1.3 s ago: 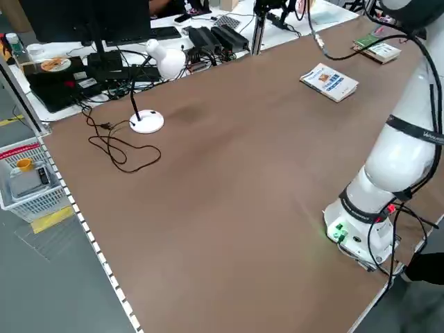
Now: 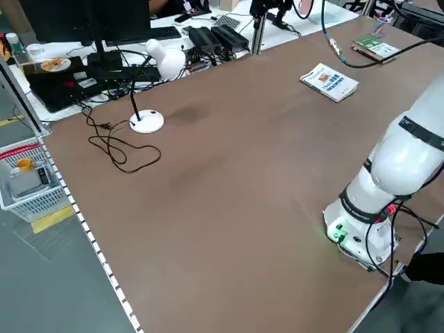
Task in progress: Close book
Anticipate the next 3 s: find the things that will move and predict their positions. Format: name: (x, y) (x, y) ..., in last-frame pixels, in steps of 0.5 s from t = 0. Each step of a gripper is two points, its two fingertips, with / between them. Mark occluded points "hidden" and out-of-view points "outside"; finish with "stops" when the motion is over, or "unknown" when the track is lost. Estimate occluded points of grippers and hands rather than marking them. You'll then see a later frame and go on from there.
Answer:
robot's left gripper: (277, 23)/(257, 27) (268, 18)/(249, 24) (265, 11)/(245, 16) stops

